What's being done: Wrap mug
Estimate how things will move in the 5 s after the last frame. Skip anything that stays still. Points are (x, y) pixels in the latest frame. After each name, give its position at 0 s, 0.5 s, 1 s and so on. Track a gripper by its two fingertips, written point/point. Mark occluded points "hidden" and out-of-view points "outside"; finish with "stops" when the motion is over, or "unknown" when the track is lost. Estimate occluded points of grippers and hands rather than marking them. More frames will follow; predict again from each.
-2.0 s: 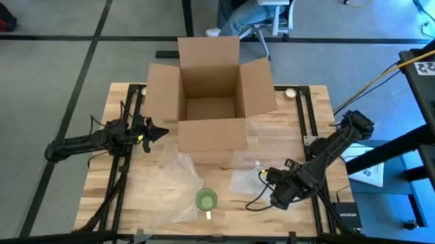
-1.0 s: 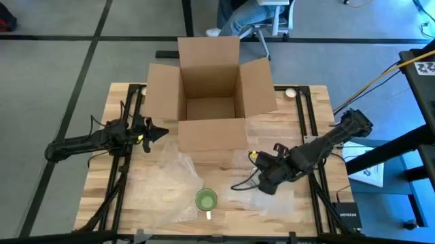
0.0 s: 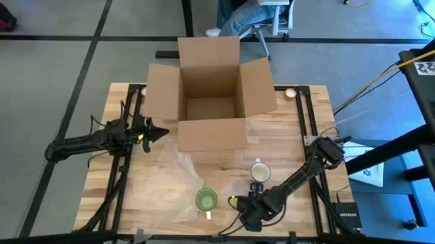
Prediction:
left gripper: (169, 130)/(169, 131) (169, 130)/(169, 132) (169, 131)/(169, 132) (169, 132)/(169, 134) (169, 133)/(169, 135) (178, 145)/(177, 147) (197, 174)/(197, 176) (228, 189)/(228, 190) (250, 178)/(249, 180) (254, 173)/(253, 176) (254, 174)/(254, 176)
right gripper: (241, 202)/(245, 205) (243, 197)/(245, 200) (245, 192)/(246, 194) (258, 176)/(259, 178) (259, 169)/(260, 171) (257, 171)/(258, 172) (257, 171)/(258, 173) (257, 171)/(258, 173) (257, 171)/(258, 173) (256, 172)/(257, 174) (257, 169)/(260, 173)

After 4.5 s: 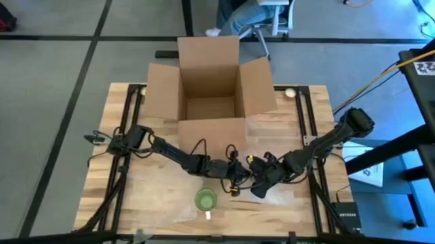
right gripper: (256, 172)/(257, 174) (257, 169)/(260, 173) (258, 165)/(262, 173) (255, 173)/(258, 177) (254, 175)/(256, 177) (254, 174)/(256, 177) (254, 173)/(256, 176) (257, 171)/(259, 176) (264, 177)/(268, 185) (266, 187)/(271, 193) (260, 183)/(264, 187)

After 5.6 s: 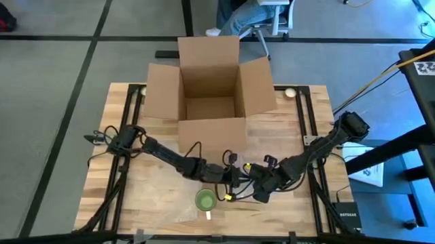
left gripper: (250, 176)/(249, 182) (254, 177)/(253, 180) (254, 177)/(253, 181) (252, 177)/(251, 182) (253, 176)/(252, 180) (256, 174)/(256, 176) stops

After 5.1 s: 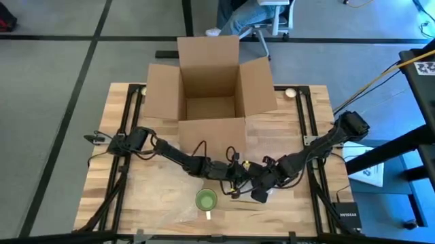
left gripper: (256, 176)/(256, 178) (256, 176)/(255, 178) (256, 177)/(255, 178) (256, 178)/(255, 179) (256, 178)/(255, 179) (256, 178)/(255, 179) (256, 178)/(255, 179) (256, 178)/(255, 179) (255, 178)/(254, 180) (252, 178)/(251, 182) (249, 177)/(248, 185)
right gripper: (252, 178)/(254, 180) (253, 177)/(254, 180) (253, 176)/(255, 179) (254, 176)/(256, 178) (253, 180)/(255, 182) (260, 179)/(262, 182) (269, 175)/(271, 178) (262, 186)/(264, 188) (253, 188)/(255, 190) stops

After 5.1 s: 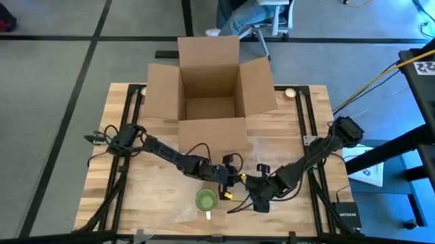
left gripper: (249, 177)/(247, 186) (251, 183)/(250, 187) (252, 185)/(251, 188) (252, 186)/(251, 188) (252, 186)/(251, 188) (252, 186)/(251, 188) (252, 186)/(251, 188) (251, 186)/(250, 189) (250, 186)/(249, 190) stops
right gripper: (252, 188)/(254, 190) (251, 187)/(253, 189) (251, 184)/(252, 186) (250, 175)/(251, 177) (251, 185)/(252, 187) (251, 188)/(253, 190) (252, 188)/(253, 190) (252, 188)/(253, 190) (252, 188)/(254, 190) (253, 186)/(254, 188) (254, 184)/(256, 186)

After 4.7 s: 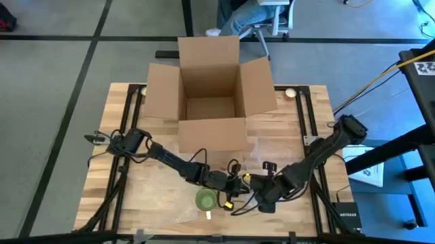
right gripper: (254, 185)/(255, 187) (253, 186)/(254, 188) (252, 188)/(253, 190) (253, 186)/(254, 188) (253, 186)/(254, 188) (252, 186)/(254, 188) (252, 187)/(253, 189) (251, 188)/(253, 190) (252, 188)/(254, 190) (254, 187)/(256, 189) (261, 175)/(262, 177)

